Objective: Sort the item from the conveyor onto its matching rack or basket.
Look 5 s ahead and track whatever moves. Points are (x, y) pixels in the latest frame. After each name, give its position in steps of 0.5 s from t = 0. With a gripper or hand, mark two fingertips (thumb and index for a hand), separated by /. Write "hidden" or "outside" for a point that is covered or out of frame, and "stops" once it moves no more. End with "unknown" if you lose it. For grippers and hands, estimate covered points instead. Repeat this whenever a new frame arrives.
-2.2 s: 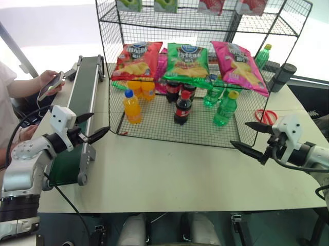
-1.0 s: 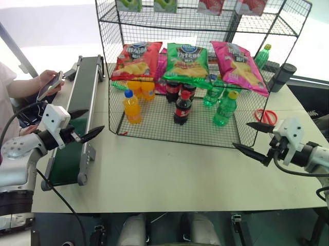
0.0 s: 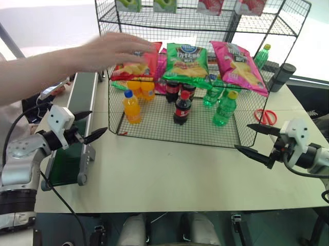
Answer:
pink chip bag: (240, 67) (183, 58) (112, 46) (41, 35) (82, 46) (90, 48) (90, 73) (86, 85) (82, 97) (78, 113) (76, 123)
green chip bag: (188, 65) (186, 66) (183, 66) stops
smartphone: (54, 87) (49, 85) (47, 81) (45, 76) (37, 64) hidden (35, 71) (38, 74) (40, 77) stops
left gripper: (93, 111)/(108, 128) (94, 111)/(110, 127) (96, 110)/(111, 127) (97, 110)/(112, 127) (96, 113)/(111, 130) (95, 116)/(110, 132) (85, 119)/(99, 132) (62, 124)/(73, 129) (40, 128)/(47, 126) (52, 128)/(57, 125) (61, 130)/(66, 127)
right gripper: (246, 126)/(234, 146) (246, 125)/(234, 146) (245, 126)/(233, 147) (244, 127)/(232, 149) (239, 125)/(229, 147) (237, 125)/(226, 147) (230, 126)/(220, 149) (212, 130)/(206, 154) (195, 134)/(192, 159) stops
hand on the left: (145, 61)/(157, 49) (135, 45)/(142, 39) (81, 29)/(85, 29) (27, 12)/(28, 19) (71, 41)/(75, 36) (94, 52)/(97, 48) (90, 77)/(95, 76) (64, 101)/(67, 103) (37, 124)/(39, 130) stops
hand on the right: (60, 78)/(69, 83) (56, 78)/(64, 84) (54, 72)/(62, 78) (52, 67)/(60, 73) (43, 54)/(50, 63) outside (40, 59)/(48, 69) (45, 62)/(51, 71) (49, 65)/(54, 74) stops

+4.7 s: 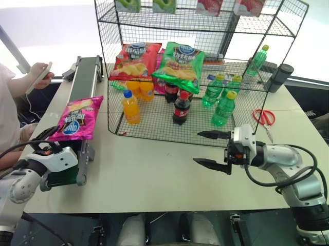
pink chip bag: (77, 119) (76, 126) (75, 114) (64, 117) (143, 139) (158, 138) (173, 136) (226, 107) (237, 80) (236, 64) (238, 57)
smartphone: (39, 78) (39, 79) (39, 79) (38, 79) (40, 79) (41, 80) (41, 80) (50, 87) (51, 90) stops
left gripper: (54, 129)/(60, 126) (66, 130)/(70, 128) (61, 124)/(65, 120) (60, 123)/(63, 120) (131, 143)/(135, 142) (143, 141)/(147, 140) (155, 140)/(158, 139) (144, 128)/(151, 141) (153, 115)/(164, 133) (162, 114)/(174, 133) (163, 110)/(178, 128)
right gripper: (197, 134)/(193, 159) (197, 133)/(193, 158) (199, 132)/(194, 157) (199, 130)/(194, 154) (195, 150)/(197, 166) (191, 152)/(190, 162) (186, 153)/(184, 159) (224, 131)/(221, 135) (249, 99)/(247, 102) (254, 67)/(251, 69) (257, 57)/(253, 60)
hand on the right: (48, 65)/(54, 75) (47, 66)/(53, 76) (47, 66)/(53, 76) (46, 67)/(52, 77) (49, 67)/(55, 76) (49, 67)/(55, 76) (50, 67)/(56, 76) (59, 75)/(64, 84) (61, 79)/(66, 88) stops

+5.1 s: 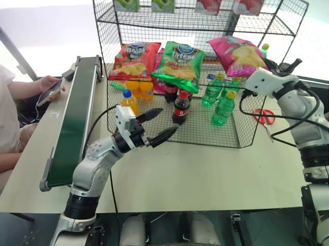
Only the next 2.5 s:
pink chip bag: (239, 56) (231, 64) (232, 65) (234, 63) (235, 61) (239, 67)
right gripper: (258, 56)/(254, 59) (269, 48)/(245, 73) (260, 54)/(239, 81) (252, 62)/(241, 76) (244, 67)/(242, 73) (250, 69)/(236, 93)

